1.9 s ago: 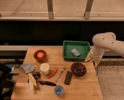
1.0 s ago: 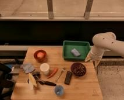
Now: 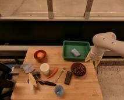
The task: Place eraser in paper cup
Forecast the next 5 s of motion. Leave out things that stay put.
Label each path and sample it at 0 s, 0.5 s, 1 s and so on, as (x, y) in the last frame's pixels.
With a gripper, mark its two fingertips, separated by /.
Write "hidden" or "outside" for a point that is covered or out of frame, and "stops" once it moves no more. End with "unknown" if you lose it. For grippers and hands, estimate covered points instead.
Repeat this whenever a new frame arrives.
purple bowl of grapes: (78, 70) (78, 70) (78, 70) (78, 70) (78, 70) (78, 70) (79, 70) (80, 68) (82, 68) stops
robot's right gripper: (87, 61)/(99, 66) (81, 60)/(92, 64) (67, 65)/(78, 67) (64, 69)/(76, 70) (63, 72)/(74, 73) (62, 76)/(73, 77) (63, 78)/(74, 79) (66, 76)/(76, 77) (66, 74)/(76, 75) (64, 73)/(74, 75) (65, 74)/(75, 74)

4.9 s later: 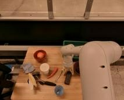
black eraser: (68, 78) (68, 78) (69, 77) (69, 74) (69, 71) (66, 64) (57, 59) (52, 58) (50, 60) (47, 61) (46, 62)
robot's right gripper: (65, 74)/(74, 74) (65, 76)/(75, 75) (69, 76)/(73, 75) (70, 73)/(71, 73) (71, 69)/(73, 69) (70, 60)/(71, 60) (58, 54)/(60, 54) (54, 54)/(56, 54) (53, 56)/(54, 56) (47, 58)/(49, 57) (44, 59)/(46, 59)

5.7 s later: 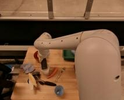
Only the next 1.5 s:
black eraser: (44, 64) (44, 66) (45, 68) (45, 70)
robot's right gripper: (44, 60)/(47, 59) (41, 62)/(51, 59) (39, 63)/(53, 59) (39, 63)/(52, 59)

